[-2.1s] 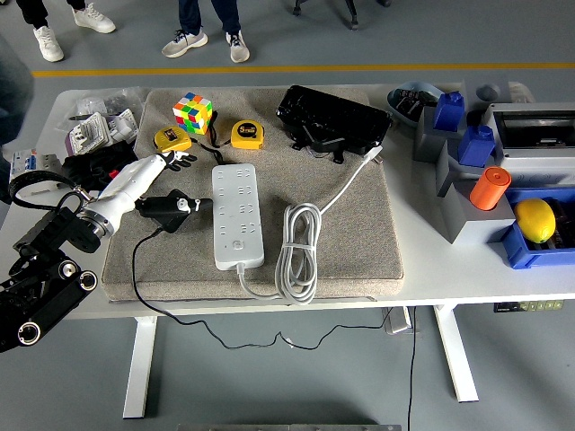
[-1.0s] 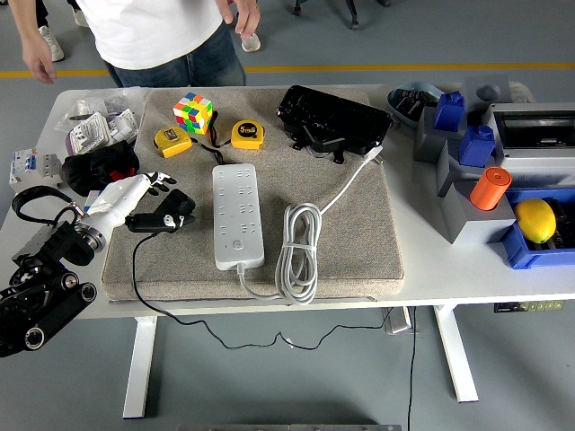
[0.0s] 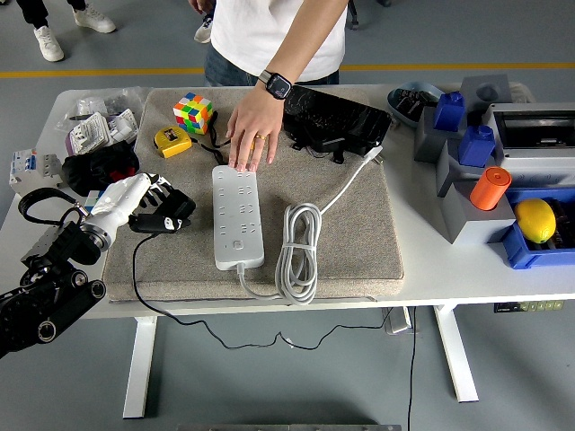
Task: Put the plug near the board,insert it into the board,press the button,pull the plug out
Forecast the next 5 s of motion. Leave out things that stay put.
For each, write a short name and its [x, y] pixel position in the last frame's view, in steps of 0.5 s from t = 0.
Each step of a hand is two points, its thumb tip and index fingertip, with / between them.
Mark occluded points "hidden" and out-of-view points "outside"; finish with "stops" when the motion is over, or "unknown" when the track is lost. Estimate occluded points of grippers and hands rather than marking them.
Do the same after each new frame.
black power adapter plug: [176, 211] [178, 213] [179, 212] [188, 196] [216, 199] [219, 205] [218, 205] [213, 202] [211, 205] [207, 205] [209, 210]
five-fingered robot hand: [190, 223]/[172, 189] [190, 227]/[179, 191] [187, 224]/[182, 190] [198, 209]/[192, 174] [222, 216]/[226, 178] [224, 222]/[232, 185] [221, 222]/[233, 187] [216, 217]/[228, 184] [213, 220]/[226, 187] [209, 221]/[222, 189] [209, 227]/[222, 194]
human hand with watch and ring on the right: [228, 137]/[232, 167] [234, 140]/[232, 167] [234, 140]/[232, 167] [231, 144]/[231, 171] [236, 145]/[230, 171] stops
human hand on the left: [205, 9]/[200, 13] [224, 9]/[219, 15] [233, 4]/[230, 8] [243, 4]/[237, 10] [269, 4]/[266, 10] [278, 6]/[275, 13] [282, 5]/[279, 12] [282, 6]/[279, 13] [282, 7]/[279, 15] stops

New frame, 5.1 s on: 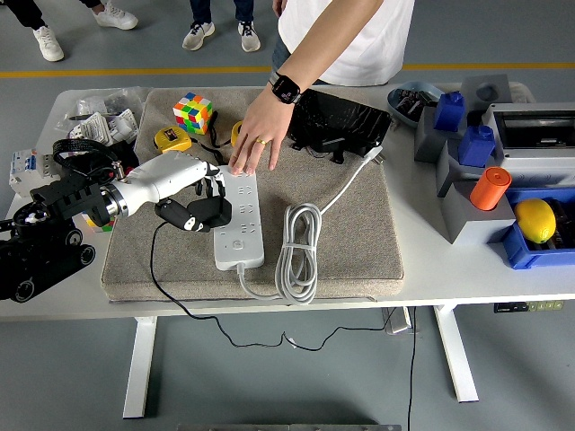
black power adapter plug: [209, 212] [208, 223] [204, 224] [205, 222] [203, 223] [203, 224] stops
five-fingered robot hand: [209, 229]/[223, 196] [208, 239]/[223, 207] [202, 240]/[217, 207] [203, 238]/[217, 206] [203, 238]/[217, 207] [202, 239]/[216, 208] [201, 239]/[216, 207] [202, 239]/[218, 208] [205, 240]/[221, 209] [206, 242]/[221, 212] [211, 241]/[221, 208]

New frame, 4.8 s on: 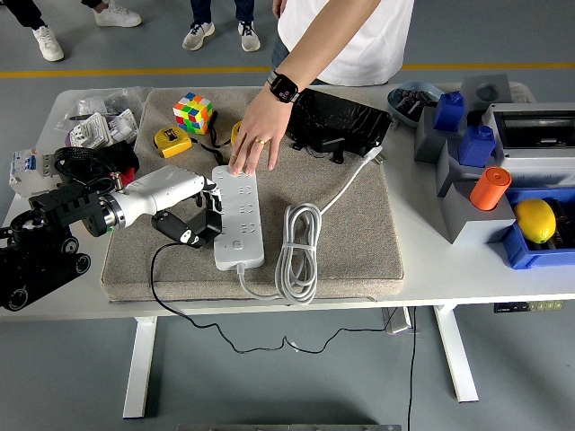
five-fingered robot hand: [205, 242]/[220, 212] [219, 239]/[223, 202] [217, 216]/[216, 172] [202, 204]/[194, 160] [186, 232]/[178, 200] [199, 239]/[191, 207] [207, 242]/[201, 215] [213, 246]/[208, 217] [215, 248]/[210, 217] [217, 250]/[212, 216] [220, 247]/[215, 213]

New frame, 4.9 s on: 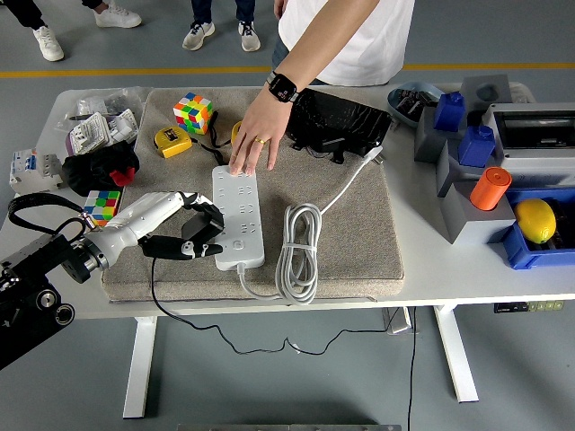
black power adapter plug: [203, 225] [202, 226] [202, 226] [205, 226] [208, 226] [210, 226] [212, 227] stops
five-fingered robot hand: [223, 249]/[218, 215] [208, 241]/[203, 203] [209, 251]/[203, 217] [217, 250]/[212, 215] [227, 248]/[223, 214] [233, 249]/[227, 214] [240, 249]/[236, 214] [243, 251]/[238, 217] [245, 253]/[241, 220] [237, 232]/[233, 198] [234, 222]/[226, 183]

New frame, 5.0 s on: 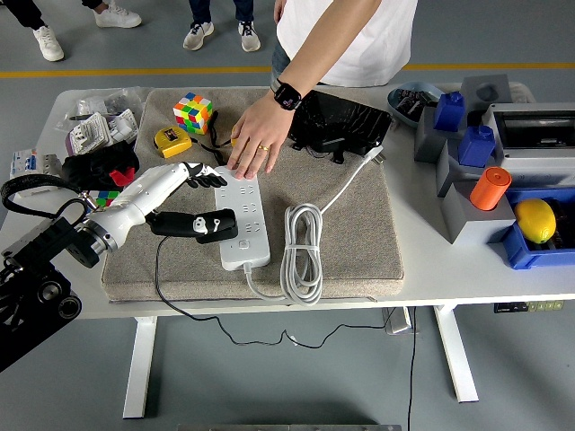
five-fingered robot hand: [234, 222]/[226, 183] [217, 246]/[229, 202] [213, 259]/[235, 216] [217, 267]/[239, 225] [221, 273]/[243, 238] [226, 275]/[248, 242] [223, 277]/[246, 243] [224, 272]/[247, 238] [226, 264]/[250, 230] [226, 264]/[249, 231] [236, 250]/[251, 204]
human hand with watch and ring on the right: [233, 138]/[229, 168] [239, 142]/[229, 167] stops

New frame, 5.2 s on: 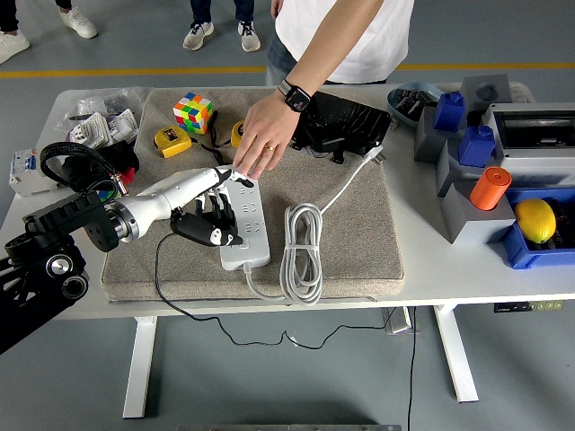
five-fingered robot hand: [242, 241]/[252, 186] [248, 198]/[246, 160] [244, 176]/[241, 134] [242, 180]/[238, 143] [244, 198]/[243, 156] [238, 238]/[252, 194] [233, 269]/[254, 231] [232, 277]/[254, 241] [229, 279]/[251, 242] stops
human hand with watch and ring on the right: [244, 144]/[234, 167] [319, 60]/[322, 67] [376, 31]/[380, 40] outside outside [271, 108]/[262, 129] [237, 138]/[237, 173] [230, 131]/[237, 172] stops
human hand on the left: [278, 11]/[274, 19] [241, 32]/[242, 39] [230, 54]/[228, 62] [233, 52]/[231, 60] [241, 36]/[241, 44] [260, 33]/[258, 39] [252, 36]/[249, 43] [252, 38]/[250, 45] [254, 38]/[252, 45] stops

